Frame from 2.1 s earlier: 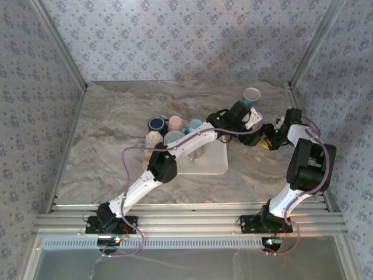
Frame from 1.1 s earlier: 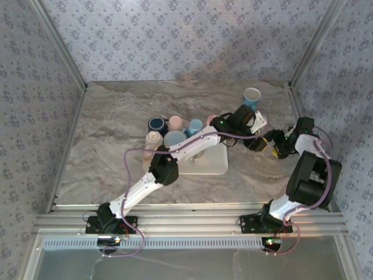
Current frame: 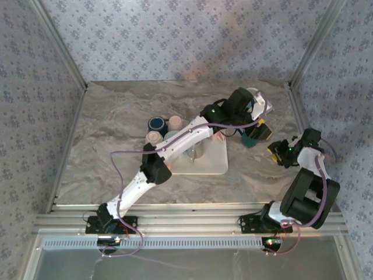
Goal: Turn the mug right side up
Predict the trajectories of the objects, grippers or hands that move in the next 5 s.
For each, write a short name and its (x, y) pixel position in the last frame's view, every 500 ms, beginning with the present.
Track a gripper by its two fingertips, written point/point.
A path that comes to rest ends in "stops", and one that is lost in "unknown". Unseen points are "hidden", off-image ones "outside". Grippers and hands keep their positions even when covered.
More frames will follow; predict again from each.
dark green mug: (249, 136) (249, 132) (246, 127) (231, 114) (228, 107) (228, 107) (228, 107) (228, 107) (228, 107) (229, 107) (232, 106)
robot's left gripper: (263, 124)/(271, 133) (222, 130)/(229, 137) (184, 127)/(193, 133) (164, 127)/(175, 131) (161, 126)/(172, 129) (155, 127)/(168, 130) (145, 126)/(160, 129) (143, 127)/(158, 129) (143, 129)/(158, 131) stops
robot's right gripper: (268, 149)/(272, 156) (252, 149)/(253, 151) (248, 142)/(249, 144) (244, 129)/(244, 131) (248, 124)/(252, 129) (237, 115)/(249, 117) (220, 101)/(237, 95) (220, 100)/(236, 92) (219, 107)/(234, 99) (219, 108)/(231, 101) (220, 107)/(232, 103)

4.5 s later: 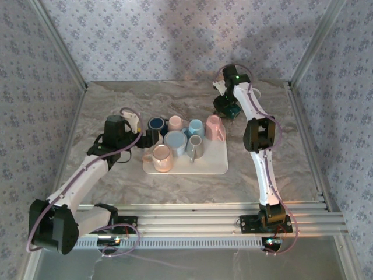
dark green mug: (229, 107) (232, 106) (235, 108) (237, 115) stops
robot's right gripper: (219, 108)/(231, 101) (220, 107)/(233, 103) (231, 102)/(245, 101) (233, 113)/(246, 111) (231, 111)/(243, 109) (230, 111)/(244, 109) (230, 108)/(245, 105) (245, 113)/(263, 112) (229, 137)/(236, 135) (217, 134)/(223, 129) (215, 132)/(221, 125)

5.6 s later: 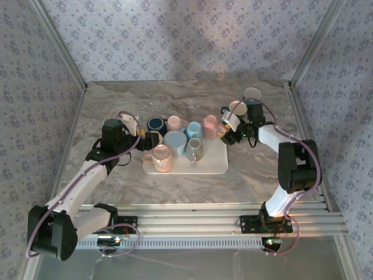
large pink mug: (212, 127) (212, 127) (213, 131) (216, 132) (205, 128) (189, 121) (184, 121) (182, 121) (180, 119) (178, 118) (174, 97)
robot's left gripper: (145, 133)/(158, 135) (145, 133)/(159, 135) (146, 133)/(159, 135) (148, 125)/(162, 124) (161, 119)/(172, 109) (173, 129)/(183, 113) (178, 128)/(186, 111) (179, 137)/(184, 117) (181, 132)/(183, 115) (178, 129)/(181, 114) (166, 100)/(174, 91)
robot's right gripper: (221, 137)/(226, 127) (220, 133)/(223, 125) (220, 134)/(221, 132) (227, 139)/(228, 136) (217, 132)/(218, 129) (199, 113)/(199, 111) (191, 113)/(190, 112) (190, 110)/(190, 110) (186, 113)/(186, 112) (187, 113)/(187, 103) (207, 128)/(218, 113)

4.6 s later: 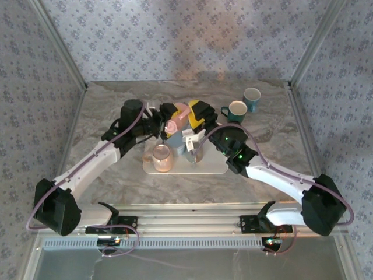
large pink mug: (178, 118) (173, 92) (174, 93) (176, 95) (179, 96) (187, 99) (213, 109) (236, 118) (243, 119) (251, 121) (255, 122)
robot's left gripper: (176, 126)/(180, 111) (165, 98)/(175, 92) (167, 96)/(179, 98) (173, 96)/(184, 101) (175, 96)/(185, 102) (177, 98)/(187, 104) (175, 98)/(187, 104) (155, 121)/(169, 125) (157, 125)/(171, 128) (160, 127)/(174, 131) (161, 127)/(175, 131)
robot's right gripper: (189, 114)/(191, 103) (207, 126)/(220, 111) (201, 108)/(204, 113) (198, 99)/(199, 105) (196, 101)/(198, 106) (195, 102)/(196, 105) (202, 107)/(203, 107) (250, 129)/(252, 130) (255, 133)/(257, 134) (262, 129)/(264, 129) (257, 128)/(258, 128)

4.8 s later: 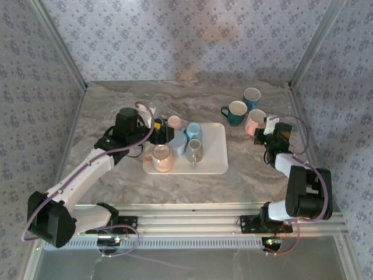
grey mug: (194, 151) (194, 151) (194, 151) (194, 151) (194, 151) (195, 151) (201, 152) (205, 151) (208, 150) (212, 148) (218, 137)
robot's left gripper: (161, 126)/(174, 130) (161, 126)/(175, 130) (160, 127)/(174, 131) (154, 136)/(169, 138) (152, 149)/(167, 150) (151, 147)/(166, 148) (151, 147)/(166, 147) (152, 146)/(166, 147) (152, 146)/(166, 146) (152, 145)/(167, 146) (156, 130)/(171, 138)
robot's right gripper: (258, 129)/(259, 129) (254, 125)/(262, 125) (263, 117)/(276, 119) (213, 145)/(223, 145) (195, 166)/(205, 165) (192, 159)/(200, 160) (199, 159)/(205, 160) (202, 160)/(209, 160) (209, 161)/(216, 162) (210, 160)/(212, 160) (218, 149)/(219, 150)

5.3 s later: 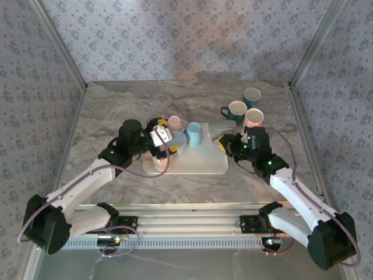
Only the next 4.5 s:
grey mug: (221, 130) (209, 118) (206, 118) (203, 119) (198, 122) (201, 127) (217, 129) (232, 131) (237, 134) (235, 136)
robot's left gripper: (168, 125)/(177, 145) (182, 108)/(184, 127) (188, 108)/(189, 122) (192, 108)/(192, 118) (192, 111)/(192, 114) (184, 122)/(184, 123) (211, 123)/(211, 123) (226, 134)/(226, 134) (228, 138)/(228, 138) (228, 140)/(228, 140)
robot's right gripper: (218, 140)/(218, 142) (210, 127)/(210, 129) (207, 127)/(208, 129) (204, 127)/(204, 129) (202, 129)/(202, 131) (231, 119)/(233, 130) (256, 128)/(261, 138) (268, 136)/(272, 147) (259, 140)/(265, 147) (243, 135)/(250, 139)

